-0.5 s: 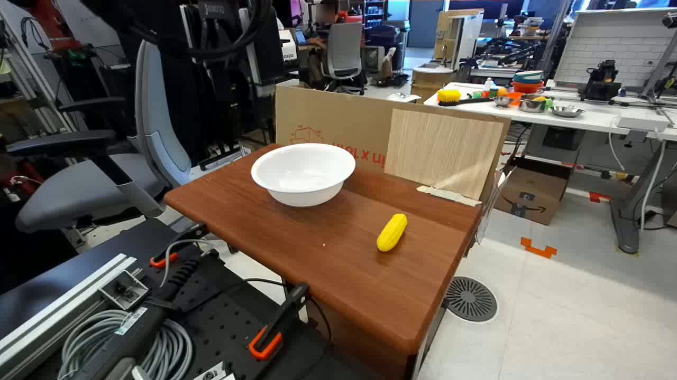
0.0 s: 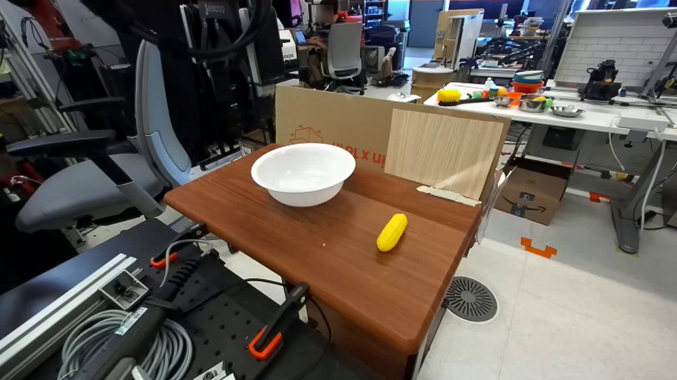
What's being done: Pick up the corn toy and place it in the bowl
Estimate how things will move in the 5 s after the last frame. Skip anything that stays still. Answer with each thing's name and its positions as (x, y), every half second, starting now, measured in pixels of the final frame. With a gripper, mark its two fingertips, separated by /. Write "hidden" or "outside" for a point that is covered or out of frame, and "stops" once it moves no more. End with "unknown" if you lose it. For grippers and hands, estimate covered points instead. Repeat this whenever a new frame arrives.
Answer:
gripper: (264, 116)/(227, 101) (264, 117)/(226, 102) (303, 129)/(244, 120) (363, 160)/(299, 140) (370, 204)/(326, 173) (404, 206)/(363, 174) (405, 218)/(367, 186) (399, 236)/(364, 203) (403, 242)/(367, 208) (408, 258)/(374, 222) (405, 253)/(386, 233)

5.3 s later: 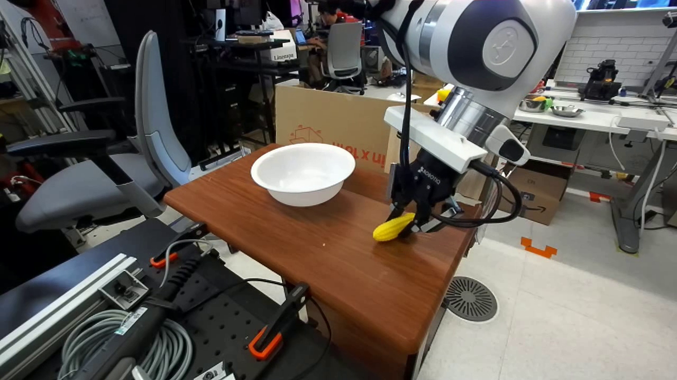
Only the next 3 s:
yellow corn toy: (394, 227) (368, 160) (343, 145) (320, 135) (309, 154) (298, 173) (291, 185)
gripper: (401, 239)/(390, 228) (376, 168)/(365, 160) (329, 118)/(317, 112) (333, 143)/(323, 137) (331, 163)/(322, 157) (328, 159)/(309, 148) (330, 132)/(302, 117)

